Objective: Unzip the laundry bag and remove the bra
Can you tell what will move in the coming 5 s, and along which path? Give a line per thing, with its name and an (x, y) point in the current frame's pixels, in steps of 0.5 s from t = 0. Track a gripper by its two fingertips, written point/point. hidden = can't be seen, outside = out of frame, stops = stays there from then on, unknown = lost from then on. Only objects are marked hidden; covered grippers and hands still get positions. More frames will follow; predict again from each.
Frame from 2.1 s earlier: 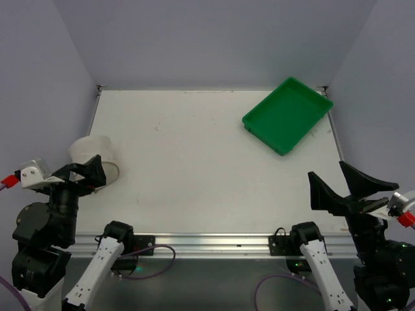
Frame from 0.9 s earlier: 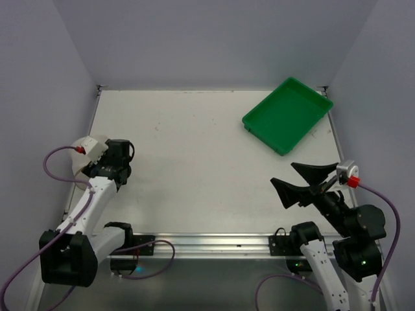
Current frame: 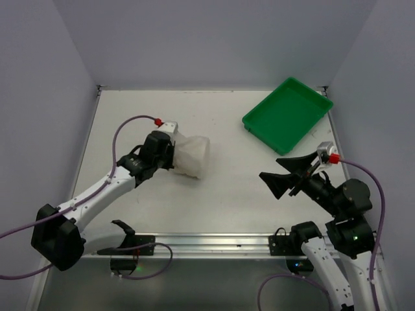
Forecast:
white mesh laundry bag: (189, 155) (205, 179) (203, 168) (209, 166) (210, 168) (207, 169) (202, 170) (198, 174) (197, 176) (194, 177) (193, 168)
robot's left gripper: (171, 157)/(171, 157) (185, 171)/(185, 171) (175, 158)/(175, 158) (192, 171)/(208, 171) (158, 145)/(181, 145) (145, 165)/(166, 160) (155, 168)/(174, 166) (166, 166)/(181, 170) (179, 176)/(189, 184) (186, 179)/(186, 179) (190, 169)/(190, 169)
robot's right gripper: (261, 172)/(276, 158) (251, 164)/(265, 156) (225, 174)/(239, 168) (227, 174)/(242, 169) (217, 176)/(232, 169) (181, 175)/(199, 168) (191, 170)/(192, 170) (195, 179)/(195, 179) (202, 176)/(203, 176) (211, 170)/(214, 167) (208, 175)/(217, 170)

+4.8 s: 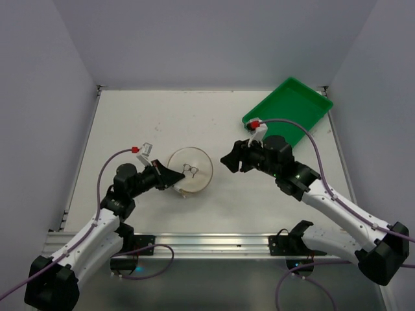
white mesh laundry bag: (191, 171) (195, 165) (195, 165) (195, 165) (195, 165) (195, 167) (193, 169) (190, 170) (189, 170) (198, 164) (197, 161)
robot's left gripper: (184, 175)/(184, 175) (191, 165)/(191, 165) (191, 165)/(191, 165) (191, 165)/(191, 165) (191, 165)/(191, 165) (186, 166)/(186, 165) (180, 151)/(196, 146) (163, 166)/(178, 160) (181, 169)/(181, 169) (186, 160)/(187, 159) (170, 147)/(188, 141)
robot's right gripper: (221, 160)/(231, 155) (198, 185)/(205, 182) (191, 182)/(197, 179) (189, 182)/(194, 180) (192, 182)/(192, 182) (222, 174)/(222, 174) (206, 182)/(206, 182) (184, 179)/(185, 179) (196, 182)/(196, 182) (222, 176)/(222, 175) (195, 175)/(195, 175)

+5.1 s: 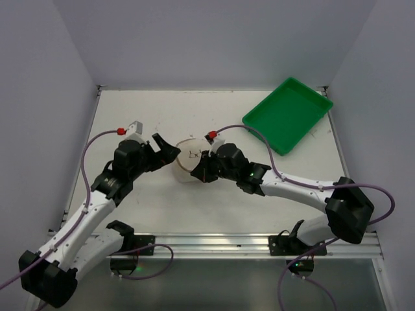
white mesh laundry bag: (195, 161) (197, 160) (202, 159) (200, 163) (199, 163) (200, 162) (201, 162) (202, 163) (201, 164) (200, 165) (201, 168)
robot's left gripper: (163, 157)/(179, 150) (179, 166)/(179, 166) (184, 161)/(184, 161) (176, 145)/(194, 140) (170, 177)/(182, 168) (182, 165)/(182, 165) (183, 166)/(183, 166) (186, 163)/(186, 163) (187, 162)/(187, 162) (182, 163)/(190, 162) (177, 163)/(188, 161)
robot's right gripper: (192, 173)/(192, 173) (185, 174)/(186, 174) (222, 169)/(222, 169) (193, 178)/(193, 178) (187, 174)/(187, 174) (199, 173)/(199, 173) (223, 164)/(225, 163) (203, 169)/(214, 160) (195, 171)/(198, 166) (197, 170)/(197, 170) (208, 165)/(208, 165)

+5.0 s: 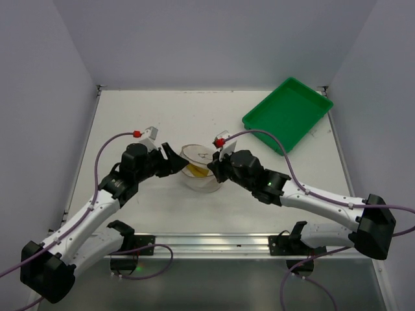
white mesh laundry bag: (201, 168) (201, 165) (207, 169) (215, 177) (215, 178) (215, 179) (215, 179) (216, 190) stops
yellow bra: (198, 168) (198, 166) (198, 163) (197, 166) (196, 168) (195, 171) (196, 171) (203, 162) (240, 123) (286, 95) (290, 109)
robot's left gripper: (177, 164)/(188, 161) (177, 168)/(185, 165) (182, 163)/(182, 163) (182, 166)/(182, 166) (181, 170)/(181, 170) stops
robot's right gripper: (208, 164)/(208, 164) (216, 157)/(216, 157) (244, 165)/(251, 166) (209, 161)/(223, 155) (193, 178)/(207, 167) (187, 175)/(201, 161) (198, 171)/(198, 170) (199, 170)/(199, 170) (252, 97)/(253, 97) (301, 82)/(301, 82) (289, 95)/(301, 100)

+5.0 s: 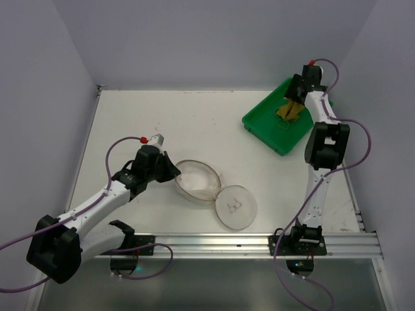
white mesh laundry bag: (215, 192) (215, 192) (214, 192) (214, 193) (214, 194) (211, 191) (206, 185) (217, 185) stops
yellow bra: (290, 110) (296, 112) (301, 113) stops
white bra: (197, 181) (197, 180) (197, 181) (197, 182) (197, 184) (195, 176) (191, 159) (189, 128) (266, 100) (286, 110) (278, 122)
robot's left gripper: (179, 172)/(179, 172) (181, 166)/(181, 166) (180, 170)/(180, 170) (179, 173)/(179, 173) (177, 173)/(177, 173) (179, 174)/(179, 174) (187, 172)/(187, 172) (186, 180)/(186, 180) (182, 180)/(182, 180) stops
robot's right gripper: (288, 96)/(301, 101) (237, 103)/(257, 100) (189, 178)/(202, 167) (185, 183)/(202, 171) (191, 182)/(193, 181) (195, 173)/(195, 173) (189, 149)/(190, 149) (206, 115)/(206, 115) (284, 90)/(285, 90) (292, 99)/(293, 99) (290, 114)/(301, 120)

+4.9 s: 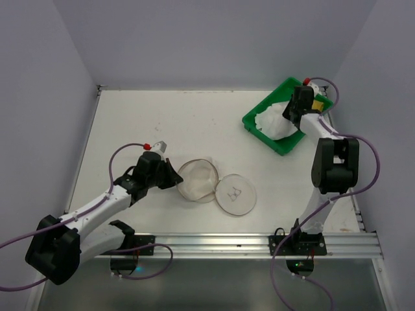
white mesh laundry bag: (217, 187) (217, 185) (217, 185) (211, 182) (211, 180) (213, 178) (213, 177) (212, 167) (215, 164) (202, 166) (182, 171)
robot's left gripper: (182, 179)/(182, 179) (183, 174)/(183, 174) (184, 172)/(184, 172) (175, 178)/(177, 178) (175, 185)/(178, 183) (177, 181)/(180, 180) (178, 182)/(180, 181) (183, 177)/(184, 176) (185, 173)/(186, 172) (191, 177)/(191, 177) (187, 184)/(188, 184)
robot's right gripper: (288, 113)/(290, 114) (280, 110)/(299, 120) (235, 178)/(252, 181) (220, 175)/(235, 181) (227, 153)/(245, 157) (245, 181)/(256, 184) (250, 182)/(250, 183) (242, 155)/(242, 155) (251, 154)/(251, 154) (215, 153)/(215, 153) (181, 163)/(181, 163)

